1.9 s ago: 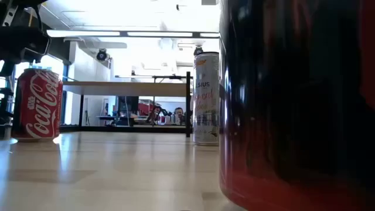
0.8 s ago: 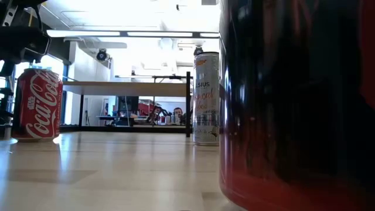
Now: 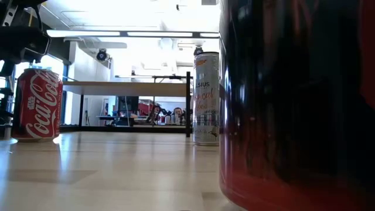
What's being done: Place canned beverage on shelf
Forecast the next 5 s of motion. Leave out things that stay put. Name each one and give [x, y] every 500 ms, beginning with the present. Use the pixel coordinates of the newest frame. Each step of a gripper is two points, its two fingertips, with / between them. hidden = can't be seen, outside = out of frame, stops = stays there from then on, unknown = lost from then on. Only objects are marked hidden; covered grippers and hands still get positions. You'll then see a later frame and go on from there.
red Coca-Cola can: [37, 105] [40, 105] [56, 107] [65, 107] stops
robot's left gripper: [40, 30]/outside [54, 38]/[60, 1] [82, 63]/[86, 39] [85, 65]/[87, 44] [84, 41]/[87, 25] [78, 11]/[84, 9] [80, 11]/[87, 21] [87, 23]/[86, 36] [87, 30]/[86, 31] [87, 35]/[83, 6] [87, 49]/[86, 20]

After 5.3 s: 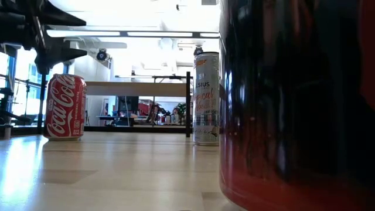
robot's left gripper: [87, 52]/[86, 26] [86, 61]/[85, 38] [86, 58]/[88, 39] [82, 59]/[94, 46] [47, 79]/[77, 69] [55, 75]/[86, 63] [43, 86]/[78, 78] [30, 90]/[70, 85] [31, 84]/[71, 87] [29, 95]/[71, 95] [42, 101]/[81, 102]

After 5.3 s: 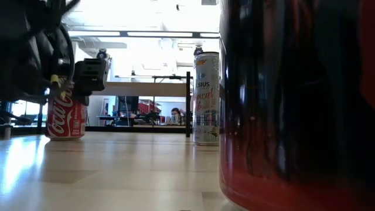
red Coca-Cola can: [67, 107] [71, 108] [75, 108] [76, 100] [76, 92] [86, 73] [100, 51] [113, 37] [120, 40] [130, 46] [140, 53]
robot's left gripper: [50, 102]/[87, 102] [61, 100]/[94, 100] [68, 99]/[92, 100] [70, 98]/[92, 100] [70, 87]/[92, 88] [80, 63]/[100, 61] [95, 47]/[113, 45] [109, 30]/[125, 28] [108, 37]/[125, 36] [130, 38]/[146, 37] [135, 45]/[151, 45]

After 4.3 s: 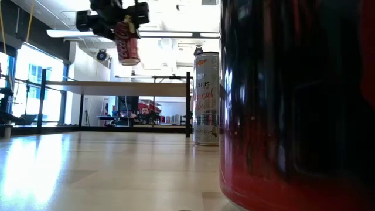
red Coca-Cola can: [127, 43] [136, 50] [141, 58] [128, 65] [115, 64] [102, 63] [95, 64] [93, 67] [94, 69] [92, 70] [91, 70]
robot's left gripper: [120, 40]/[136, 38] [135, 39]/[151, 40] [133, 55]/[149, 55] [119, 61]/[135, 63] [106, 58]/[122, 60] [92, 57]/[108, 60] [86, 58]/[102, 61] [84, 61]/[100, 65] [87, 64]/[102, 68] [83, 65]/[99, 68] [81, 65]/[100, 68]

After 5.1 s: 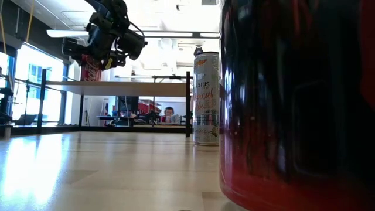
red Coca-Cola can: [91, 70] [91, 70] [91, 70] [91, 64] [92, 57] [92, 56] [92, 58] [91, 60] [91, 64] [91, 67] [93, 69]
wooden shelf with black legs: [119, 96] [119, 96] [119, 96] [122, 93] [125, 90] [125, 90] [125, 90] [124, 92] [123, 93] [121, 94] [120, 95]
robot's left gripper: [81, 65]/[100, 69] [79, 63]/[103, 68] [82, 66]/[108, 72] [68, 73]/[100, 83] [75, 64]/[110, 69] [68, 63]/[106, 69] [64, 73]/[102, 77] [61, 72]/[98, 77] [64, 72]/[99, 79] [62, 74]/[95, 82] [64, 74]/[95, 82]

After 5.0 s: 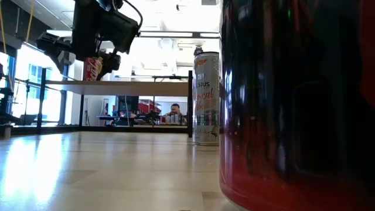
robot's left gripper: [64, 74]/[95, 82] [65, 74]/[96, 83] [64, 69]/[96, 76] [65, 68]/[100, 69] [67, 53]/[105, 42] [75, 53]/[114, 24] [96, 49]/[133, 20] [150, 40]/[186, 20] [190, 57]/[225, 40] [196, 67]/[230, 53] [198, 75]/[229, 68]

